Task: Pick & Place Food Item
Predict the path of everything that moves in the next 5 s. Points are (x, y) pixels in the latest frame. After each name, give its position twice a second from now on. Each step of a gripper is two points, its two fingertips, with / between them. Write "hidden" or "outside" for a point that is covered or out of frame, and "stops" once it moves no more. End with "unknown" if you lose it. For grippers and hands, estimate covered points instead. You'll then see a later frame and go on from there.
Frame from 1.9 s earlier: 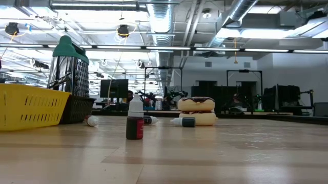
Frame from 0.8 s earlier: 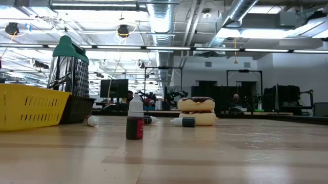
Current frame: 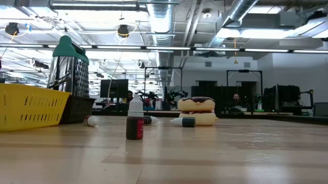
pink frosted donut: hidden hidden hidden (50, 27) (33, 58) (33, 71) (34, 82) (34, 93) (30, 95) (28, 97) (23, 98)
robot's left gripper: outside outside outside (46, 23)/(42, 15) (35, 55)/(25, 51) (34, 64)/(26, 62) (43, 72)/(40, 72) (39, 85)/(34, 86) (32, 88)/(28, 89) (33, 87)/(32, 88) (25, 90)/(22, 90)

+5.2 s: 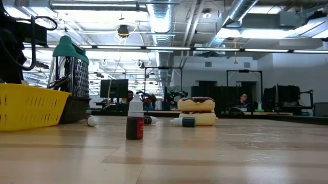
robot's left gripper: (22, 90)/(19, 90) (24, 86)/(20, 82) (29, 87)/(28, 84) (32, 86)/(35, 82) (42, 86)/(54, 74) (122, 32)/(121, 11) (181, 45)/(177, 39) (195, 86)/(189, 88) (199, 89)/(193, 92) (199, 94)/(194, 98) (198, 104)/(193, 108)

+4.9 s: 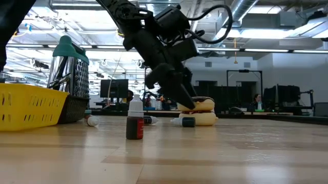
chocolate frosted donut: (196, 104) (193, 102) (157, 69) (116, 77) (75, 85) (59, 91) (59, 95) stops
robot's left gripper: (198, 103)/(193, 108) (196, 102)/(195, 104) (159, 67)/(159, 65) (86, 69)/(89, 63) (65, 88)/(69, 85) (62, 96)/(67, 93) (81, 72)/(86, 59) (161, 50)/(160, 41) (198, 86)/(195, 86) (200, 106)/(198, 109) (202, 106)/(200, 109)

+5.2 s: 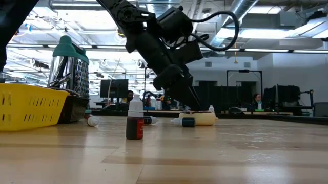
donut with drizzled icing: (198, 119) (198, 119) (175, 93) (89, 61) (67, 69) (50, 80) (45, 87) (41, 88) (41, 87) (43, 87) (44, 87)
robot's left gripper: (201, 106)/(200, 109) (198, 118)/(197, 122) (179, 91)/(178, 91) (96, 57)/(97, 52) (39, 81)/(45, 79) (45, 87)/(54, 84) (49, 83)/(58, 79) (42, 83)/(51, 81) (42, 79)/(53, 76) (59, 62)/(66, 52) (115, 12)/(108, 1)

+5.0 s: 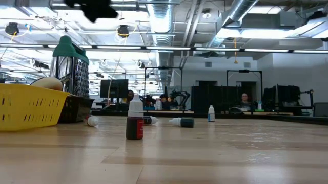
orange-brown dropper bottle: (91, 121) (91, 121) (91, 121) (91, 121) (91, 121) (92, 121) (98, 114) (106, 107) hidden hidden hidden
robot's left gripper: (119, 15)/(112, 4) (124, 53)/(103, 48) (115, 90)/(93, 88) (105, 109)/(86, 110) (106, 111)/(87, 114) (106, 118)/(87, 121) (101, 123)/(87, 126) (106, 120)/(102, 120) (96, 41)/(94, 38) (26, 77)/(21, 75) (23, 96)/(13, 93)

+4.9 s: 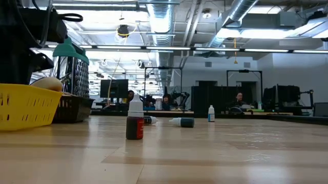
red-labelled dropper bottle: (135, 119) (135, 119) (135, 119) (135, 119) (135, 119) (135, 119) (136, 119) (145, 119) (181, 119) stops
robot's left gripper: (22, 96)/(14, 93) (40, 76)/(24, 67) (116, 46)/(104, 32) (154, 59)/(148, 39) (146, 102)/(143, 93) (139, 111)/(135, 105) (137, 116)/(131, 110) (135, 114)/(134, 112) (156, 96)/(154, 92) (180, 93)/(180, 81) (188, 124)/(189, 120)

